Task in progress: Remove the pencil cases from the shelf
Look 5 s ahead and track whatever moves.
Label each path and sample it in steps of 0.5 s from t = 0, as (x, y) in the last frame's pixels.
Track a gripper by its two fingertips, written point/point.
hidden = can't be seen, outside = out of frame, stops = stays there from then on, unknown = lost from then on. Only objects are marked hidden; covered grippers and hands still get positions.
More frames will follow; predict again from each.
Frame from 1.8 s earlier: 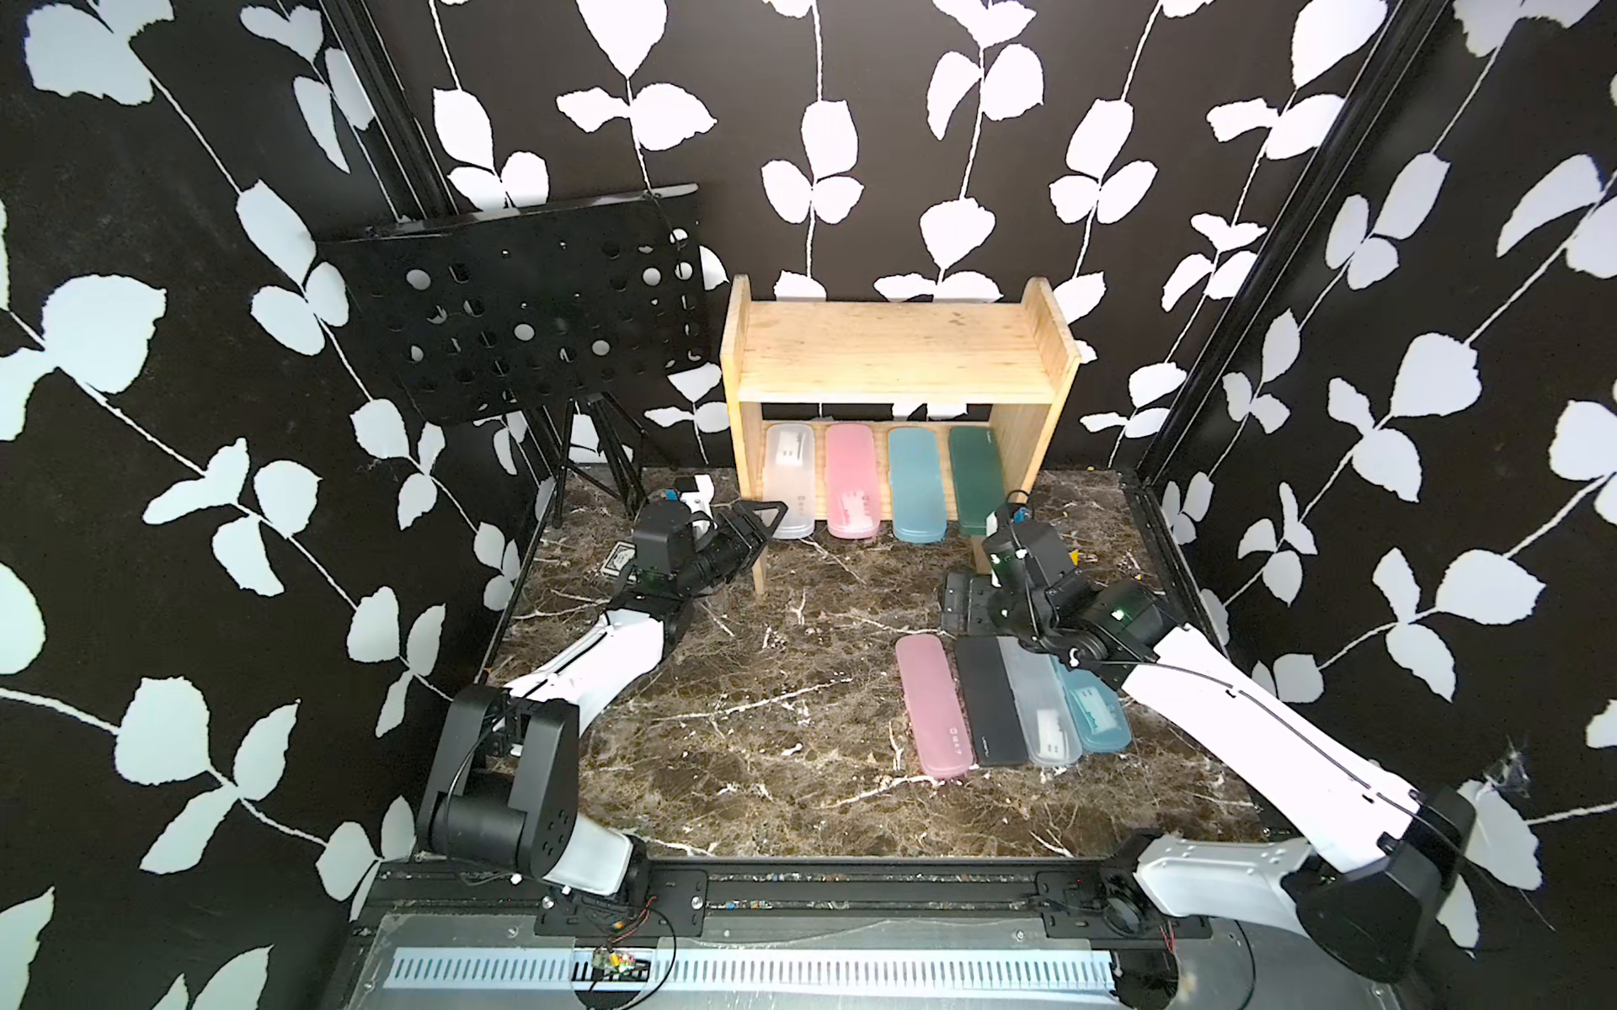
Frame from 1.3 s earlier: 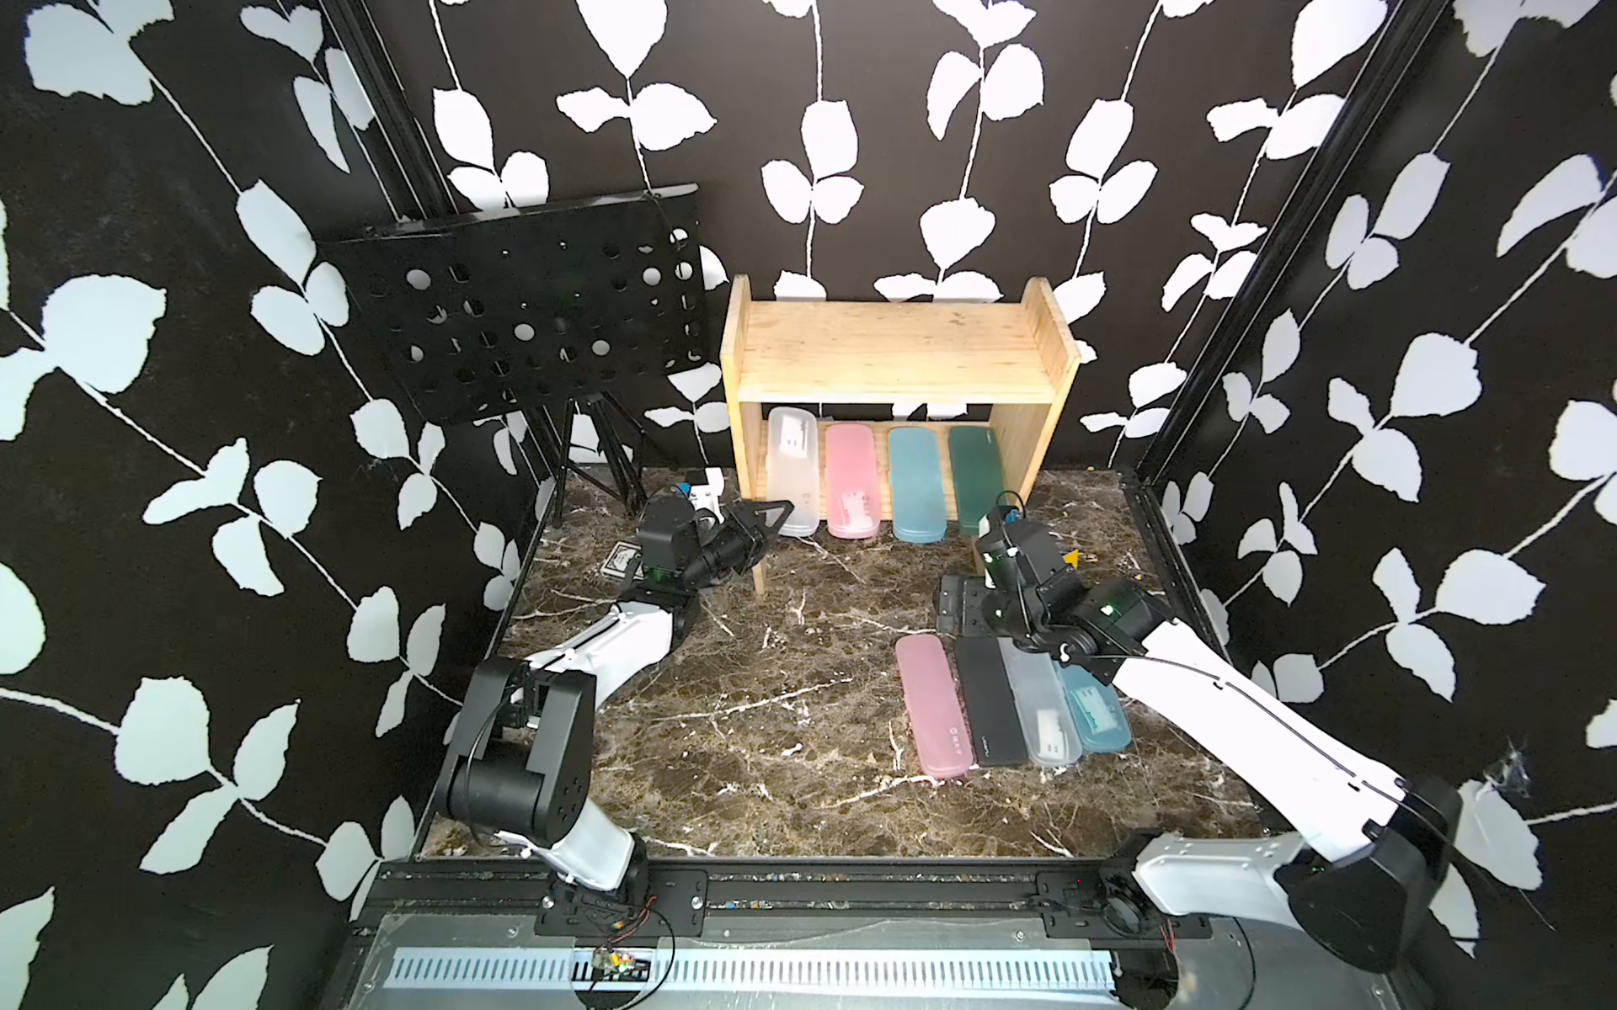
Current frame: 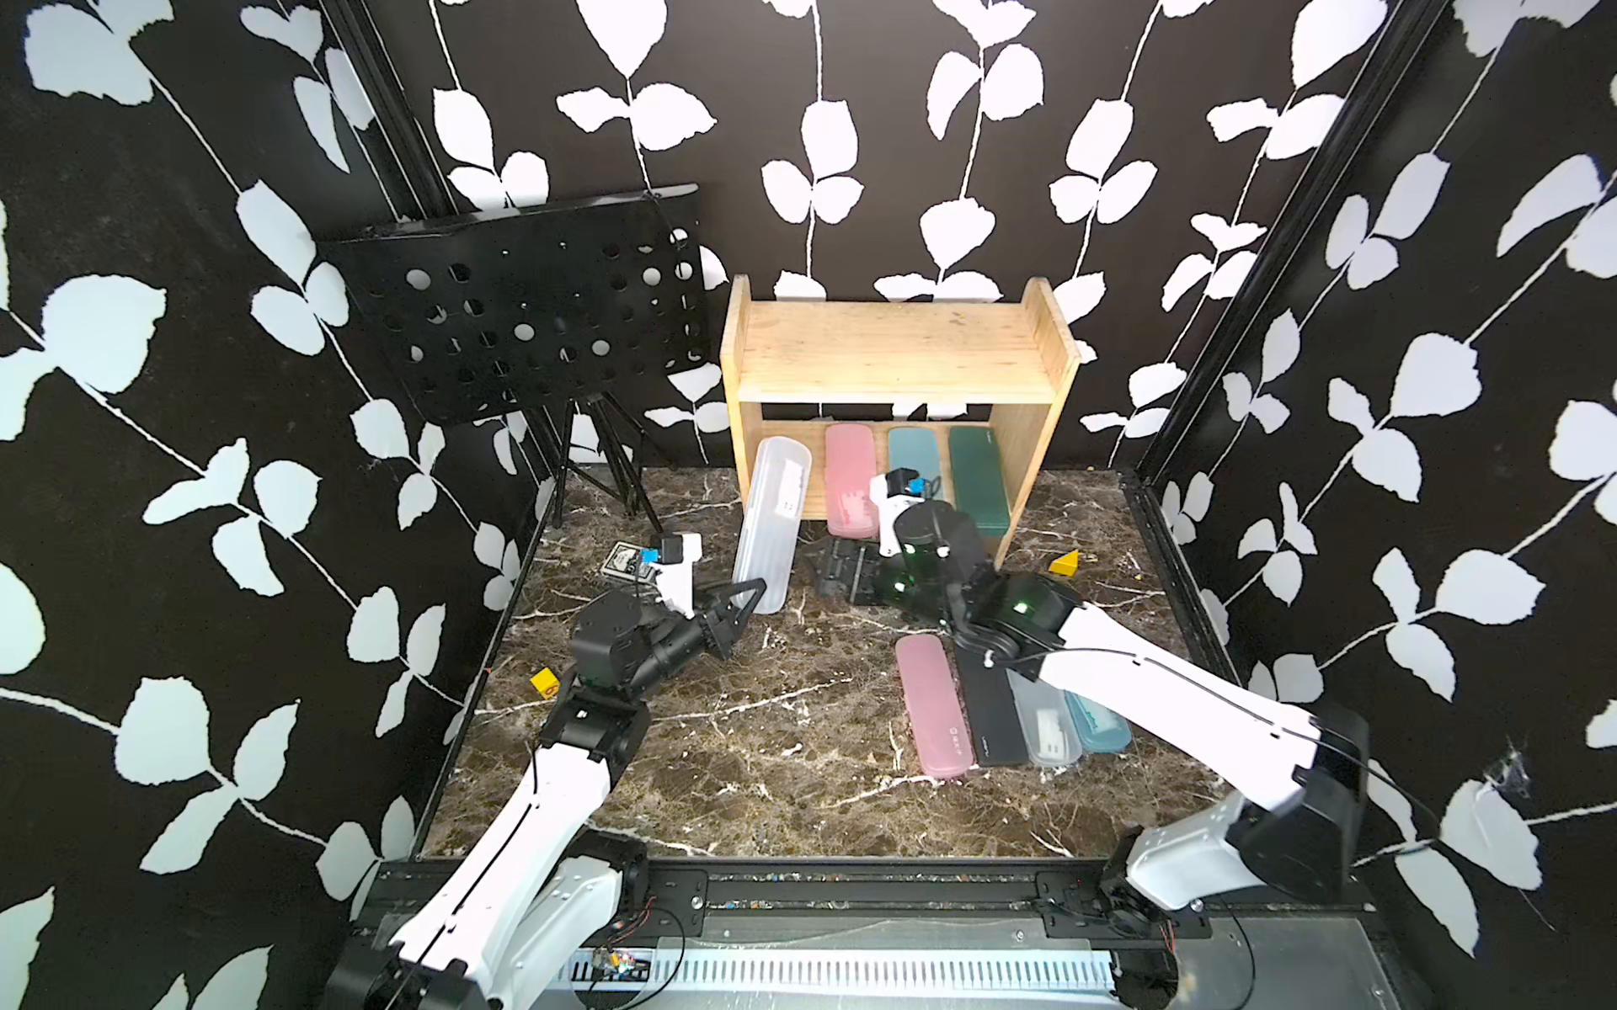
clear pencil case: (771, 525) (767, 531) (773, 543) (785, 561) (834, 667) (865, 704) (885, 714) stops
robot's left gripper: (757, 583)/(764, 584) (752, 592)/(759, 595) (751, 593)/(758, 596) (723, 590)/(769, 606) (694, 579)/(749, 590) (703, 584)/(756, 591) (706, 585)/(758, 593) (706, 585)/(758, 593) (706, 585)/(758, 592) (779, 563)/(812, 546) (827, 538)/(844, 512)
robot's right gripper: (802, 554)/(861, 559) (730, 534)/(789, 539) (731, 541)/(783, 544) (743, 558)/(791, 557) (809, 679)/(857, 670) (840, 715)/(889, 705) (860, 719)/(908, 709) (863, 716)/(915, 704) (861, 693)/(922, 681) (921, 596)/(989, 602) (955, 591)/(1025, 601)

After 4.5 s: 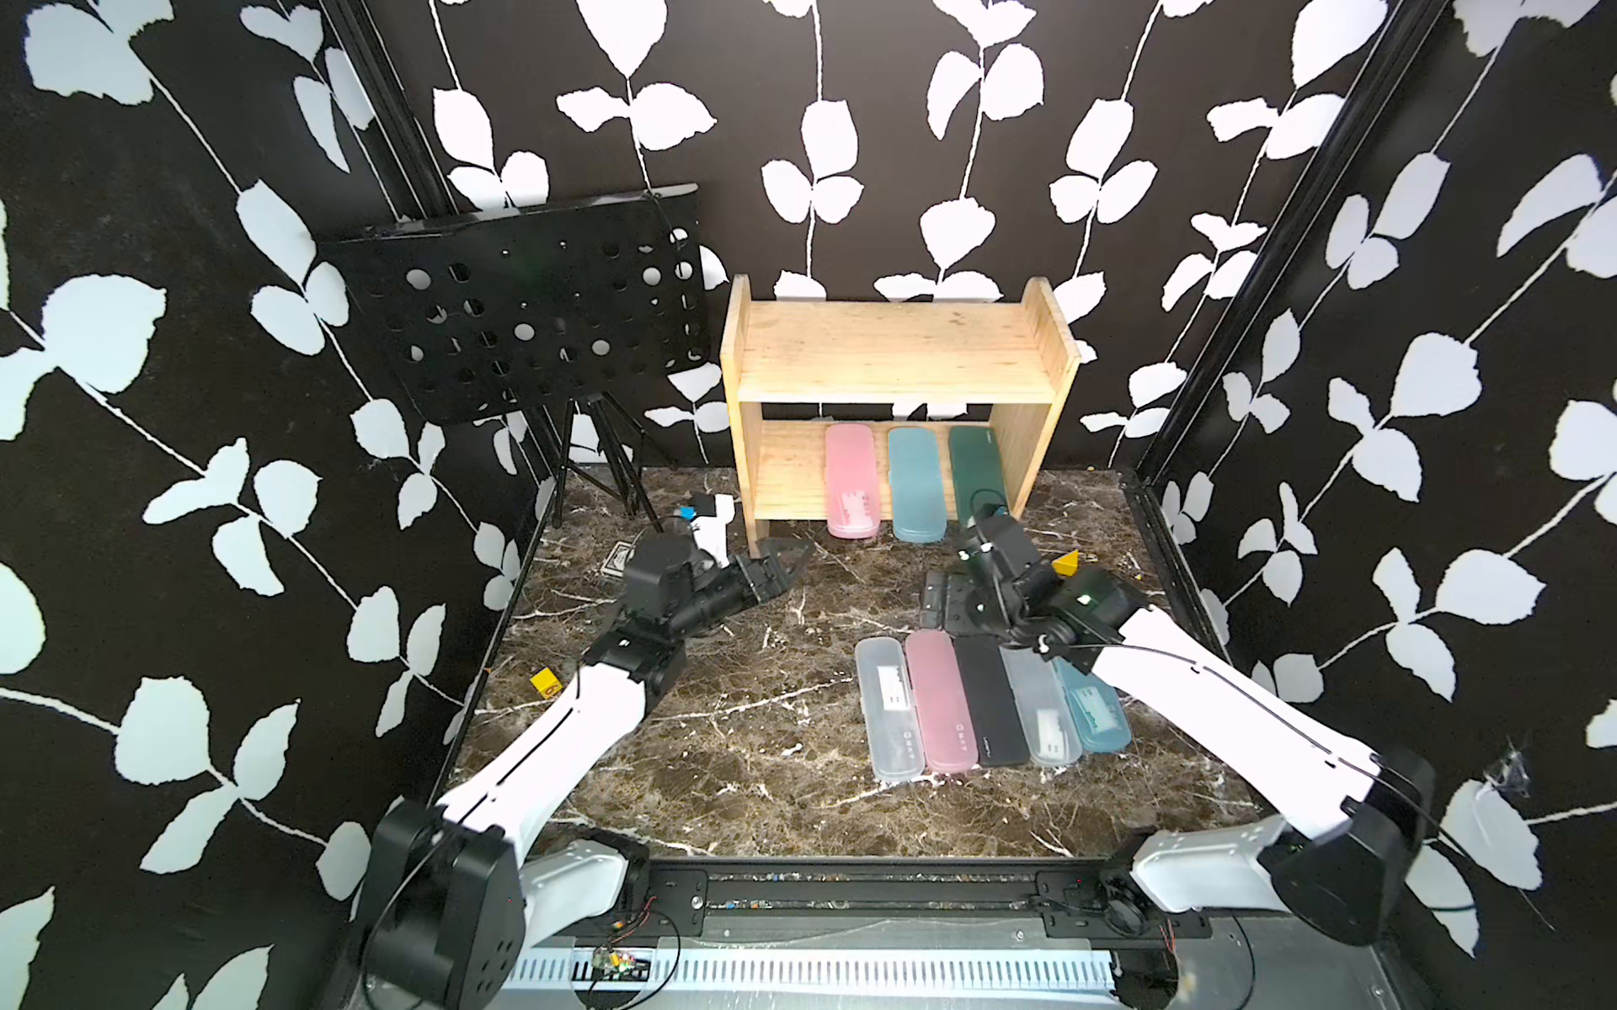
pink pencil case: (852, 480) (852, 479) (852, 478) (852, 477) (854, 471) (836, 494) (814, 525) (808, 533) (814, 537) (816, 595) (815, 669)
robot's left gripper: (779, 563)/(812, 546) (827, 538)/(844, 512) (847, 533)/(859, 513) (850, 527)/(858, 515) (855, 517)/(859, 512) (825, 557)/(831, 557) (797, 605)/(804, 607) (794, 607)/(802, 610) (786, 602)/(808, 613) (729, 588)/(785, 608) (711, 586)/(773, 597)
robot's right gripper: (921, 596)/(990, 602) (955, 591)/(1025, 601) (962, 593)/(1032, 603) (965, 599)/(1035, 609) (967, 601)/(1037, 611) (936, 595)/(1003, 601) (820, 546)/(879, 549) (773, 541)/(831, 545) (780, 542)/(827, 545) (816, 593)/(867, 587) (777, 694)/(827, 683)

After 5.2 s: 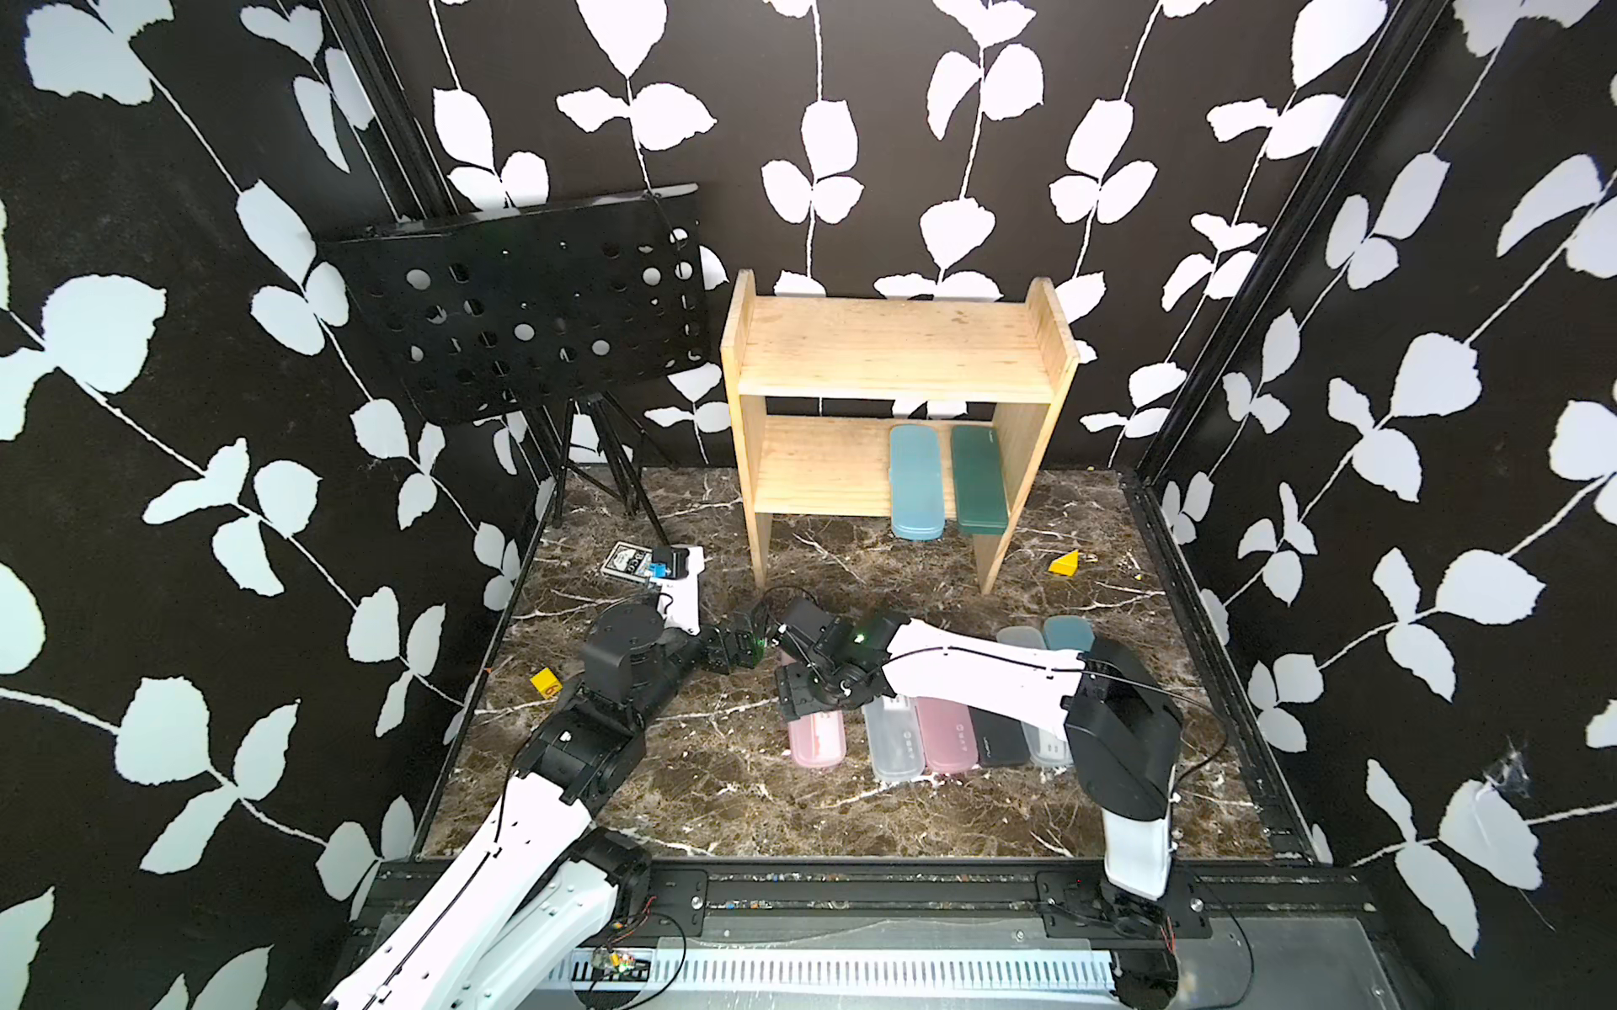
light blue pencil case: (915, 482) (915, 482) (915, 482) (915, 482) (915, 482) (915, 482) (917, 482) (921, 482) (928, 476) (912, 487) (886, 503)
robot's left gripper: (710, 590)/(772, 600) (695, 589)/(760, 596) (666, 598)/(734, 595) (663, 600)/(731, 595) (761, 579)/(809, 568) (855, 540)/(888, 520) (891, 528)/(915, 507) (906, 521)/(918, 509) (912, 511)/(916, 508) (895, 525)/(899, 523) (861, 574)/(866, 575)
robot's right gripper: (785, 702)/(835, 692) (799, 716)/(848, 706) (811, 712)/(861, 703) (809, 709)/(868, 698) (893, 590)/(959, 598) (984, 579)/(1053, 598) (1000, 583)/(1070, 603) (1004, 587)/(1074, 607) (1005, 589)/(1074, 609) (1001, 590)/(1069, 610) (931, 580)/(991, 593)

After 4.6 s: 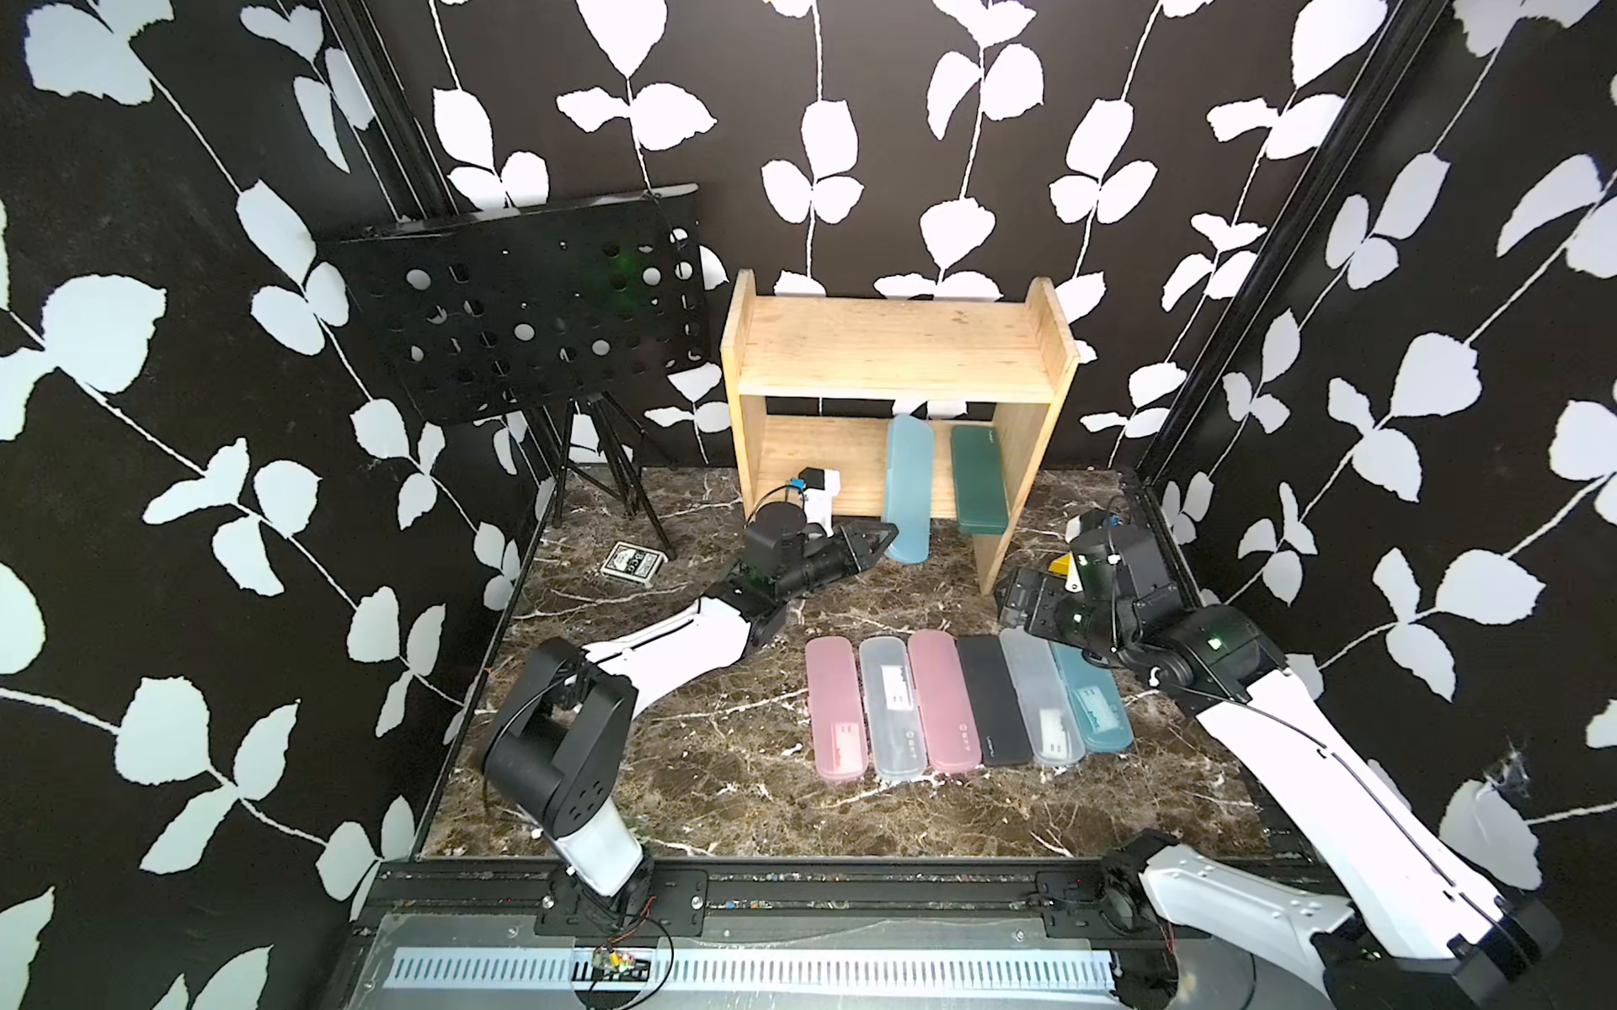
light blue pencil case: (907, 490) (881, 507) (866, 526) (865, 536) (877, 563) (791, 684) (760, 704) (778, 712) stops
robot's left gripper: (889, 531)/(894, 529) (855, 578)/(860, 579) (839, 584)/(843, 586) (833, 592)/(838, 595) (746, 585)/(801, 595) (659, 562)/(733, 559) (649, 575)/(721, 569) (644, 580)/(717, 573) (644, 582)/(716, 576) (729, 570)/(783, 560) (861, 557)/(901, 540)
robot's right gripper: (998, 589)/(1065, 609) (910, 577)/(968, 589) (834, 541)/(890, 549) (830, 541)/(875, 546) (841, 573)/(889, 575) (762, 694)/(810, 688) (731, 705)/(780, 699) (745, 715)/(799, 708) (747, 702)/(806, 695) (874, 599)/(938, 609) (1013, 569)/(1077, 597)

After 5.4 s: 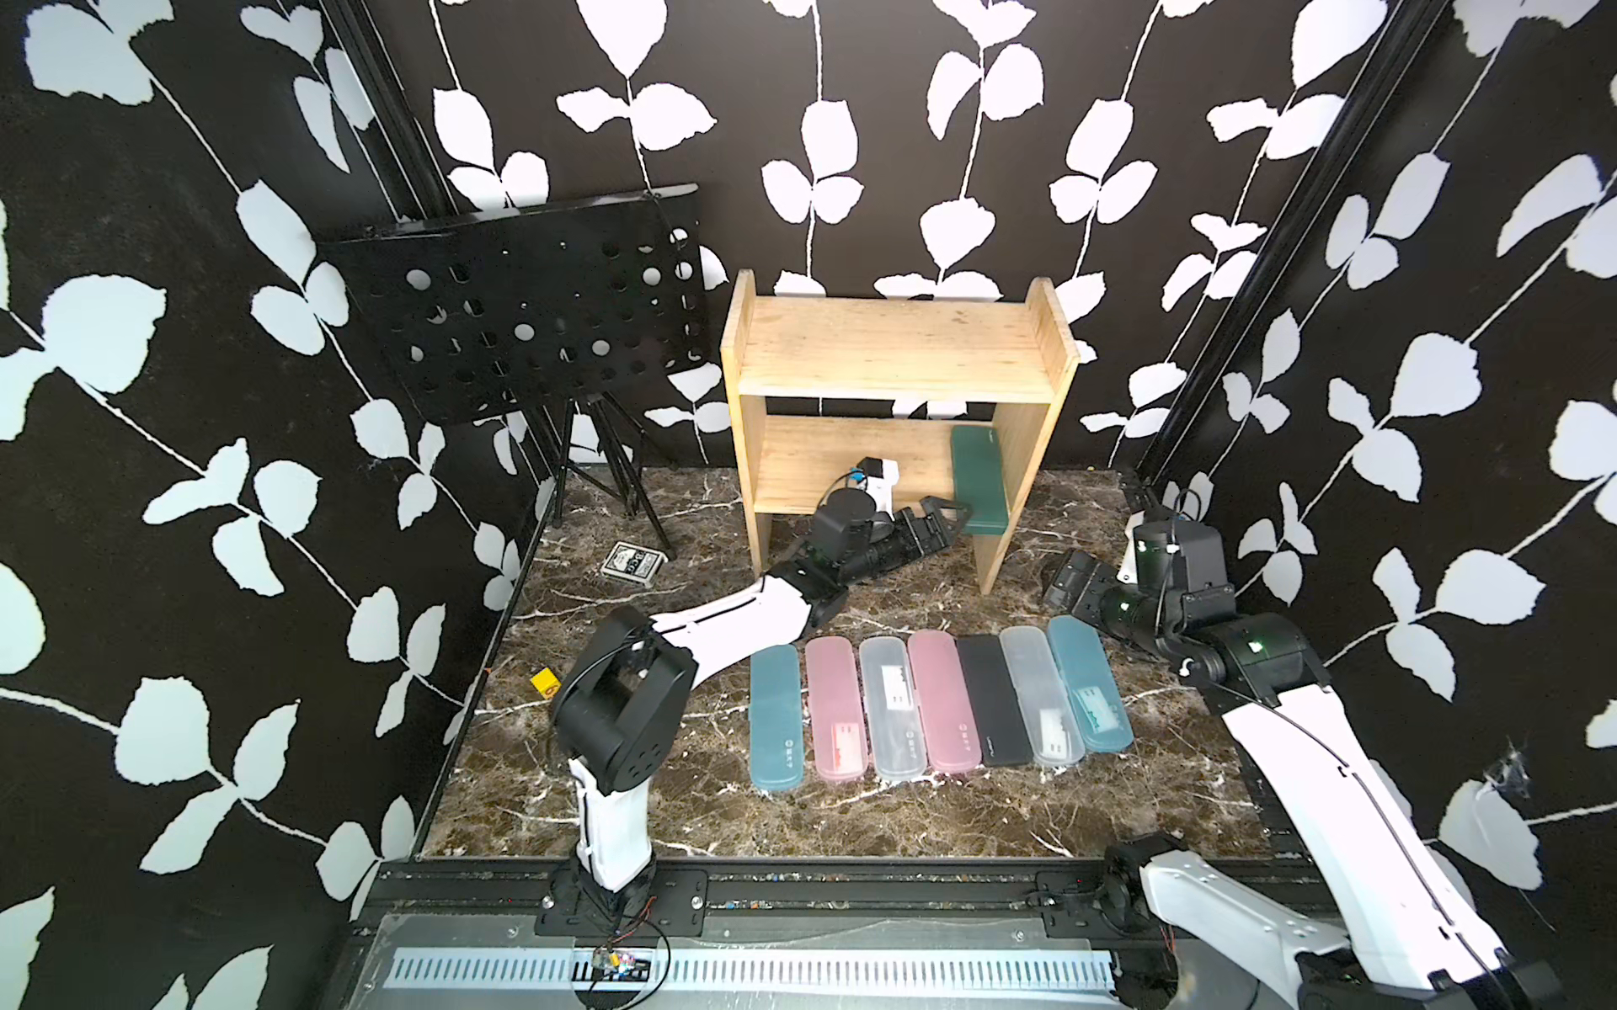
dark green pencil case: (978, 480) (978, 480) (981, 478) (982, 479) (957, 505) (907, 553) (881, 559) (863, 569) (833, 611) (785, 659) (718, 708)
robot's left gripper: (933, 529)/(971, 509) (965, 524)/(998, 505) (971, 519)/(990, 507) (975, 516)/(983, 510) (951, 539)/(960, 536) (884, 601)/(895, 603) (859, 608)/(869, 612) (840, 611)/(851, 614) (766, 592)/(825, 599) (601, 552)/(688, 548) (594, 565)/(680, 564)
robot's right gripper: (1045, 571)/(1108, 605) (1045, 577)/(1104, 611) (1041, 579)/(1099, 612) (1041, 582)/(1098, 615) (1029, 588)/(1088, 617) (935, 571)/(993, 587) (845, 548)/(904, 559) (841, 550)/(885, 558) (843, 564)/(887, 569) (738, 668)/(783, 663) (687, 700)/(732, 696)

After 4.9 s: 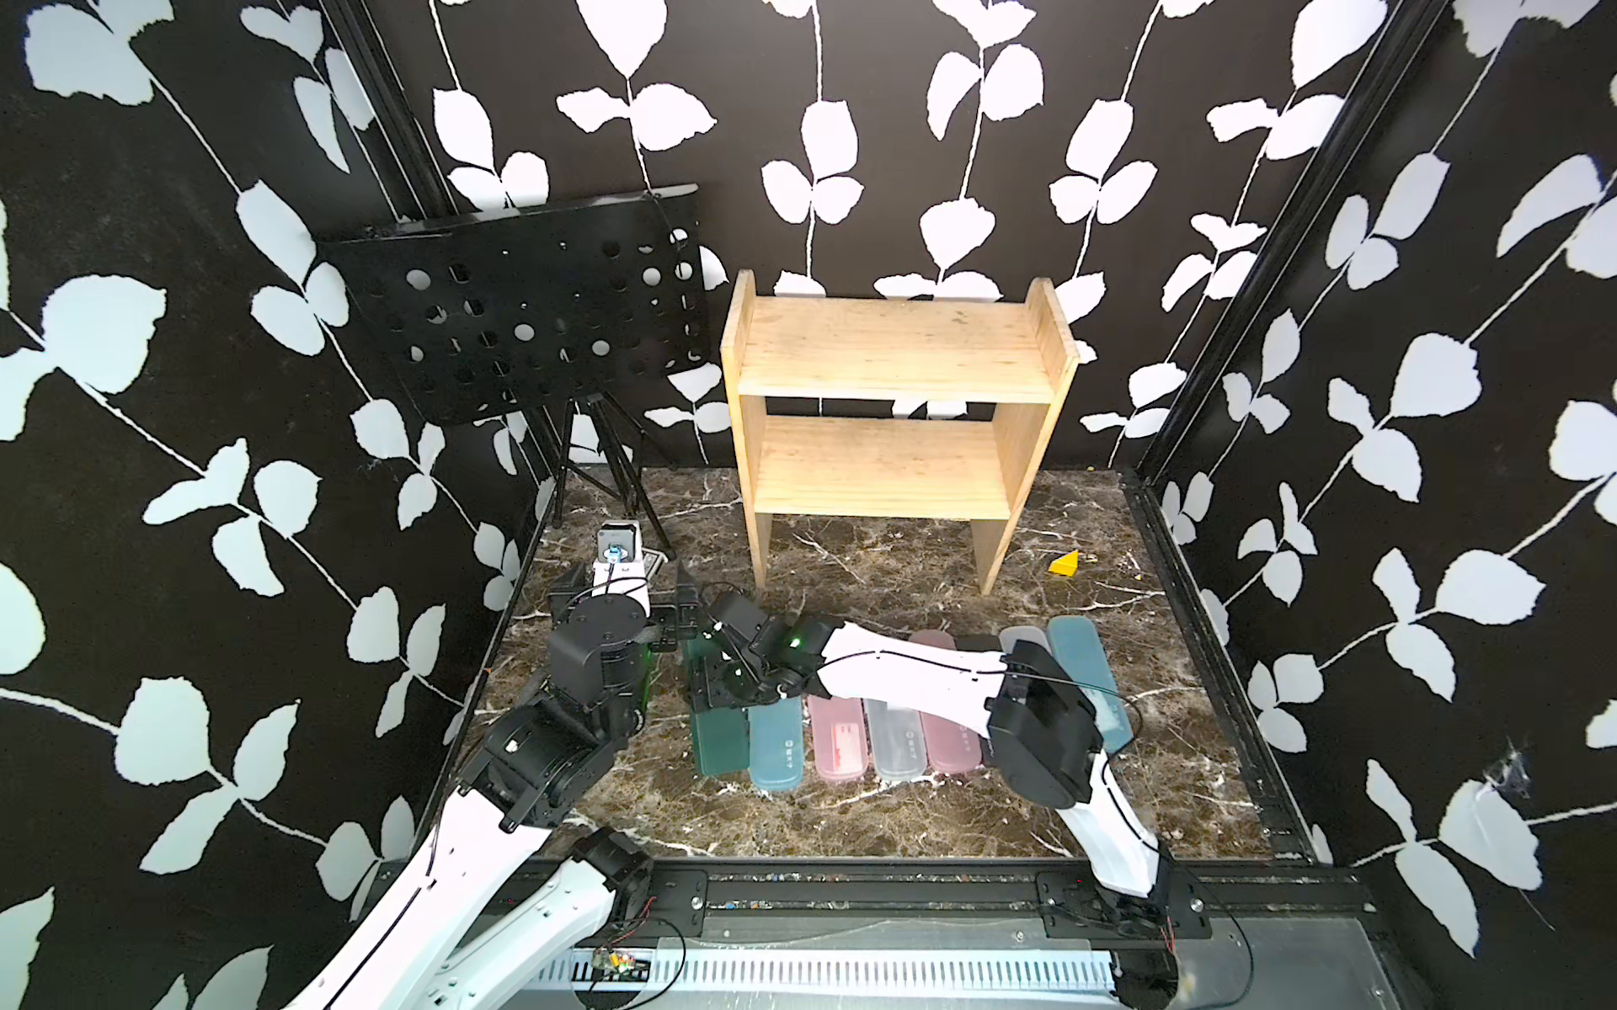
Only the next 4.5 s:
robot's left gripper: (593, 564)/(680, 563) (598, 571)/(683, 571) (599, 574)/(683, 574) (596, 575)/(681, 574) (594, 575)/(680, 574) (610, 572)/(691, 571) (594, 589)/(665, 581) (602, 608)/(666, 603) (615, 608)/(677, 605) (614, 601)/(676, 599)
robot's right gripper: (686, 696)/(732, 692) (691, 701)/(736, 698) (689, 697)/(735, 696) (694, 705)/(742, 706) (688, 701)/(744, 702) (728, 648)/(791, 647) (967, 531)/(1038, 540) (1094, 590)/(1166, 608) (1066, 600)/(1131, 611) (1051, 602)/(1115, 607)

